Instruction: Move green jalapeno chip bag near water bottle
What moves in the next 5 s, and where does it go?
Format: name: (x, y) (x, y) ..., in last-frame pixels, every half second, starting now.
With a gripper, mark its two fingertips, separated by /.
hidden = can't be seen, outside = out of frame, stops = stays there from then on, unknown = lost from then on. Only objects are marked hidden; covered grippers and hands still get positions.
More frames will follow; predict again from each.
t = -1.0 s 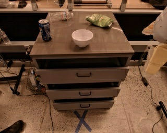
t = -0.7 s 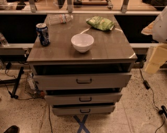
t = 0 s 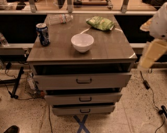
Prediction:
green jalapeno chip bag: (101, 23) (101, 23) (101, 23) (101, 23) (101, 23) (101, 23) (101, 23) (101, 23) (100, 23) (100, 22) (97, 21)
robot gripper with yellow fingers: (141, 69)/(141, 62) (126, 45)/(126, 39) (116, 34)/(117, 29) (109, 29)/(110, 25) (103, 25)/(103, 21) (97, 26)/(99, 21) (96, 29)/(98, 22) (99, 30)/(99, 23) (102, 28)/(101, 25) (104, 23)/(103, 21) (102, 21)/(101, 20)

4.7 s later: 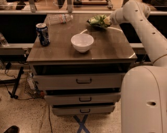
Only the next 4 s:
green jalapeno chip bag: (99, 21) (95, 21) (92, 21) (87, 17) (84, 17) (82, 17) (81, 19) (80, 20) (80, 20)
robot gripper with yellow fingers: (104, 21)/(104, 20) (100, 21)/(100, 20) (96, 21)/(96, 20) (91, 18)/(91, 17) (88, 18)/(88, 16) (86, 18)/(86, 17) (83, 22)/(83, 18) (80, 25)/(82, 19) (84, 23)/(85, 18)

